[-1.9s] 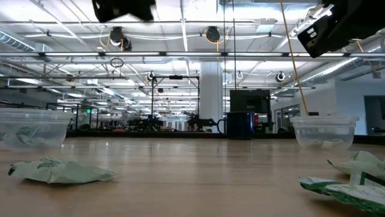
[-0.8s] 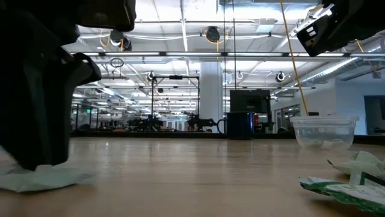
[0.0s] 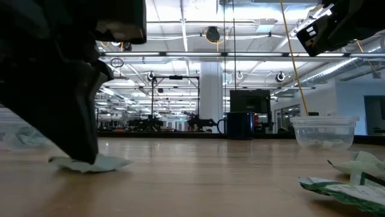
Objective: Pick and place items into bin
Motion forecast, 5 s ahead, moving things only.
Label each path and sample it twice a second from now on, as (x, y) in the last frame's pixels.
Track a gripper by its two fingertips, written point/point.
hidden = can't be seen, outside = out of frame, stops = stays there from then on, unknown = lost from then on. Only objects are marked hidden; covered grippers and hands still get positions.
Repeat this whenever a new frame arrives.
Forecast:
pale green printed wrapper: (90, 163) (96, 98) (57, 75) (33, 118) (44, 128) (40, 132) (44, 133) (52, 133) stops
pale green crumpled wrapper: (360, 165) (360, 165) (360, 165) (360, 165) (360, 165) (360, 165) (360, 165) (359, 165) (347, 164) (325, 147) (328, 122)
clear plastic tub: (29, 129) (29, 129) (29, 129) (29, 129) (29, 129) (31, 129) (41, 129) (49, 129) stops
robot's left gripper: (84, 171)/(83, 172) (98, 98)/(97, 98) (54, 73)/(54, 73) (34, 115)/(34, 115) (49, 126)/(51, 127) (51, 127)/(53, 129) (67, 110)/(75, 112) (155, 43)/(161, 41) (172, 33)/(178, 29) stops
robot's right gripper: (325, 51)/(313, 56) (325, 51)/(313, 56) (325, 50)/(313, 56) (325, 50)/(313, 56) (324, 63)/(311, 68) (331, 60)/(317, 65) (375, 43)/(335, 53) (384, 151)/(325, 147) outside/(301, 200) (323, 209)/(316, 207) (313, 99)/(311, 99)

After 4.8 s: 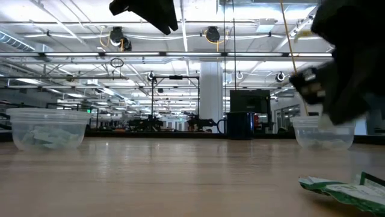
pale green crumpled wrapper: (329, 121) (326, 124) (324, 126) (325, 132) (328, 138) stops
dark green and white wrapper: (351, 192) (351, 192) (351, 192) (351, 192) (351, 192) (351, 192) (351, 192) (351, 192) (351, 192) (331, 176) (310, 160)
robot's left gripper: (171, 33)/(178, 30) (171, 33)/(178, 30) (172, 33)/(178, 30) (173, 32)/(179, 29) (201, 5)/outside (235, 37)/(236, 25) (338, 59)/(338, 58) (361, 84)/(361, 84) (333, 137)/(333, 137) (311, 168)/(311, 168) (294, 133)/(294, 134)
robot's right gripper: (325, 144)/(322, 144) (304, 80)/(304, 81) (312, 123)/(311, 124) (306, 118)/(304, 120) (296, 82)/(291, 86) (292, 67)/(287, 73) (292, 67)/(287, 72) (292, 67)/(287, 73) (292, 67)/(287, 72) (292, 67)/(287, 72) (344, 70)/(318, 77)

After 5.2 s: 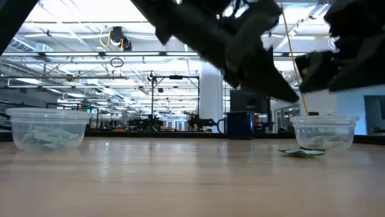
dark green and white wrapper: (302, 153) (302, 153) (301, 153) (292, 151) (304, 138) (316, 124) (328, 131) (331, 135) stops
robot's left gripper: (297, 96)/(298, 96) (265, 2)/(266, 1) outside outside outside outside outside outside outside outside outside
robot's right gripper: (324, 96)/(300, 97) (319, 144)/(295, 140) (320, 176)/(296, 168) (292, 167)/(291, 167) (285, 78)/(285, 78) (312, 114)/(312, 114) (323, 127)/(322, 127) (326, 75)/(320, 79) (358, 49)/(348, 57) (384, 8)/(371, 18) outside/(373, 20)

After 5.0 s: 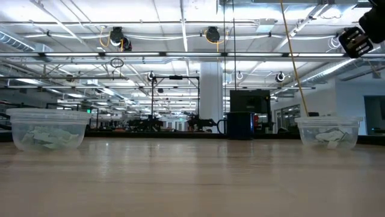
robot's left gripper: outside outside (97, 10)/(95, 7) (95, 26)/(94, 23) (101, 35)/(100, 33) (101, 43)/(101, 41) stops
robot's right gripper: outside/(373, 20) (381, 19)/(366, 29) (377, 22)/(363, 31) (374, 18)/(359, 26) (329, 47)/(322, 51) (327, 60)/(320, 63) (311, 70)/(306, 73) stops

